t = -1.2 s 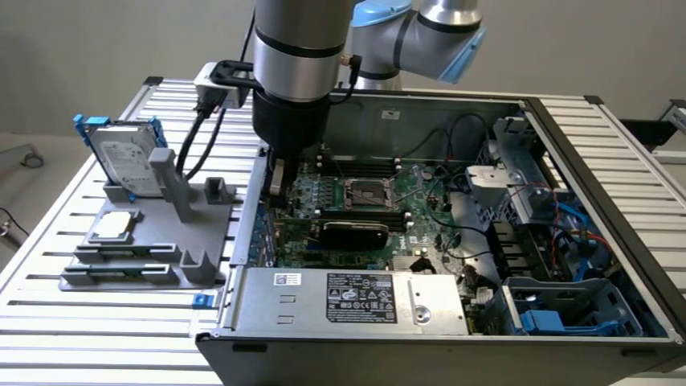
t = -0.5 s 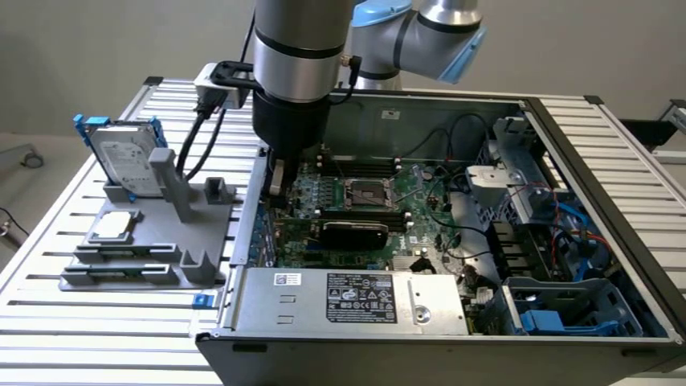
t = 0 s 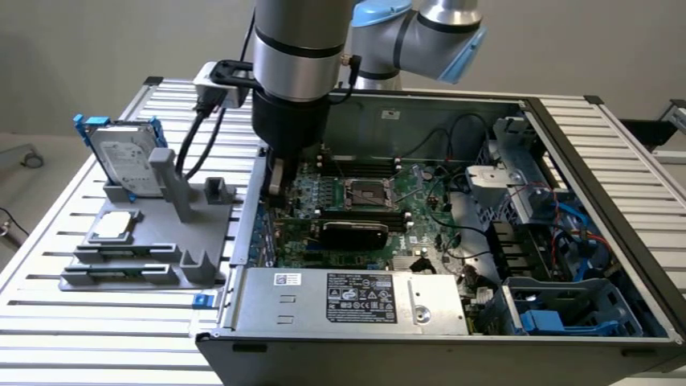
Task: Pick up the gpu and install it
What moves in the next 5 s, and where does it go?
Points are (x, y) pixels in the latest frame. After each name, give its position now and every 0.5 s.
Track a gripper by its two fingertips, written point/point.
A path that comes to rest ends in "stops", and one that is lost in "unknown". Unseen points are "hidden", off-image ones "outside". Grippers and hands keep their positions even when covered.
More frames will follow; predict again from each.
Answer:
gripper: (279, 203)/(279, 204) (278, 203)/(278, 203) (278, 203)/(278, 204) (278, 204)/(278, 204) (278, 204)/(278, 204) (277, 200)/(277, 201) (280, 199)/(280, 200) (286, 198)/(286, 198) (290, 196)/(290, 197) (296, 197)/(296, 197) (302, 197)/(302, 197)

